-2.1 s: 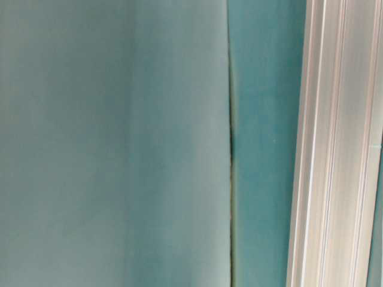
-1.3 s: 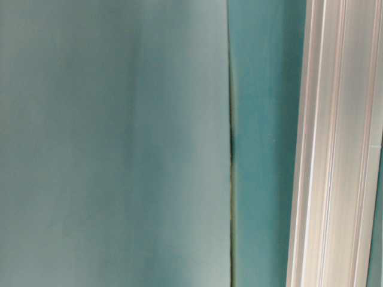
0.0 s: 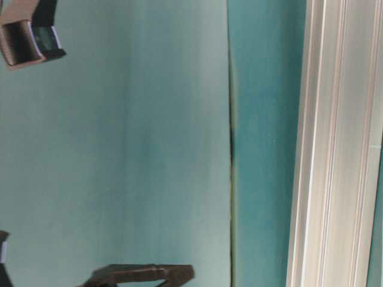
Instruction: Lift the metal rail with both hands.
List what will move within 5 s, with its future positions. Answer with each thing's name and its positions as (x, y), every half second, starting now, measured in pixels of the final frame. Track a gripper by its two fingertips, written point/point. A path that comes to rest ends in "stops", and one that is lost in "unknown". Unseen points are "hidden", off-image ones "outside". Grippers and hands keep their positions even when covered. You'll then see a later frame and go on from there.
aluminium rail: (339, 145) (339, 145) (339, 145) (339, 145) (338, 144) (337, 143) (321, 142) (227, 141) (91, 143) (0, 140) (0, 139)
left gripper: (193, 271)/(200, 286) (229, 271)/(242, 286) (270, 271)/(290, 286) (312, 270)/(339, 286) (331, 269)/(361, 286) (333, 275)/(362, 286) (317, 276)/(345, 286) (217, 278)/(240, 286) (105, 286)/(123, 286) outside outside
right gripper: outside outside (297, 0)/(319, 0) (330, 0)/(358, 0) (337, 0)/(365, 0) (338, 0)/(366, 0) (325, 0)/(352, 0) (269, 0)/(293, 0) outside outside outside

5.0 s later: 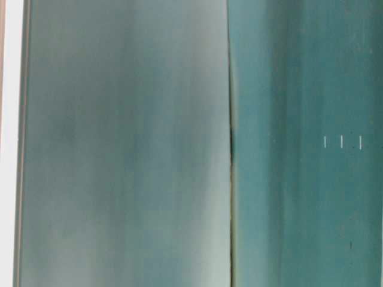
aluminium rail: (0, 139) (0, 137) (55, 135) (176, 133) (240, 141) (293, 145) (321, 149) (335, 147) (340, 146) stops
left gripper: outside outside outside (191, 268)/(211, 281) (244, 277)/(267, 286) (295, 280)/(320, 286) (322, 281)/(348, 286) (332, 280)/(359, 286) (335, 280)/(363, 286) stops
right gripper: outside outside outside (177, 0)/(196, 0) (242, 0)/(265, 0) (291, 0)/(315, 0) (320, 2)/(345, 0) (335, 1)/(361, 0) (340, 0)/(366, 0) stops

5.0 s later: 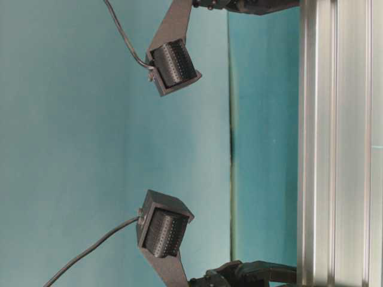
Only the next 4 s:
right gripper: (338, 0)/(365, 0) (338, 0)/(365, 0) (332, 4)/(360, 0) (263, 17)/(282, 12) (193, 30)/(204, 23) (123, 42)/(125, 34) (49, 11)/(45, 1) outside outside

